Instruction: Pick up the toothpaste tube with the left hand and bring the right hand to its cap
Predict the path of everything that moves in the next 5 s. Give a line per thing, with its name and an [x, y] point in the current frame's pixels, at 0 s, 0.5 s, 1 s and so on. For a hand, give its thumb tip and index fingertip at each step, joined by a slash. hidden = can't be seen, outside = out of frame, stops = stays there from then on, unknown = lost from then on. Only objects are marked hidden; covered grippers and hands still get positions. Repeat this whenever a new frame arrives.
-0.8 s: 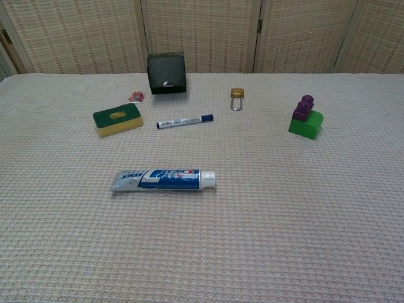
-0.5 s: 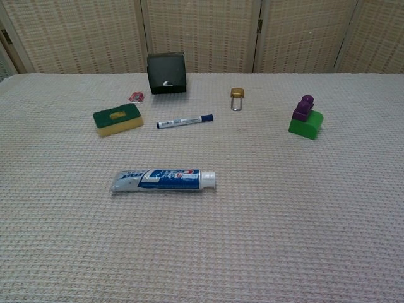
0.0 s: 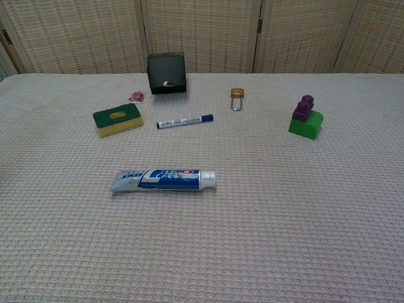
blue and white toothpaste tube: [164, 181] [164, 181] [164, 181] [164, 181] [164, 181] [163, 181] [166, 177] [161, 160] [186, 121] [196, 107] [204, 95]
left robot hand: outside [74, 161]/[105, 118] [106, 179]/[136, 138] [128, 188]/[154, 152] [139, 192]/[163, 158] [150, 193]/[167, 168] [156, 186]/[166, 168] [152, 169]/[161, 150] [173, 134]/[182, 106] [181, 121]/[191, 93] [188, 111]/[198, 82]
right robot hand: outside outside outside outside outside outside outside outside [403, 95]/[373, 17] [339, 92]/[300, 11] [285, 88]/[240, 5]

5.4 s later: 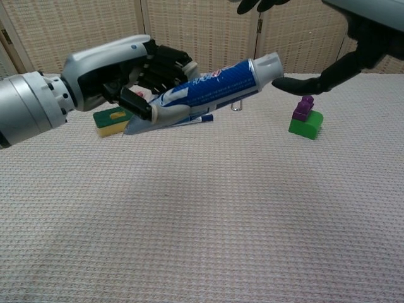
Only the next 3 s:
blue and white toothpaste tube: [205, 94] [203, 98] [204, 109] [201, 120] [177, 130] [140, 164] [141, 181]
left robot hand: [189, 110]/[199, 81] [187, 115]/[197, 85] [189, 126]/[199, 96] [188, 136]/[199, 107] [166, 143]/[177, 117] [130, 168]/[146, 146] [121, 167]/[151, 128]
right robot hand: [273, 83]/[229, 0] [272, 81]/[231, 0] [269, 73]/[228, 0] [268, 66]/[227, 0] [296, 62]/[260, 0] [366, 62]/[335, 0] [395, 69]/[362, 0]

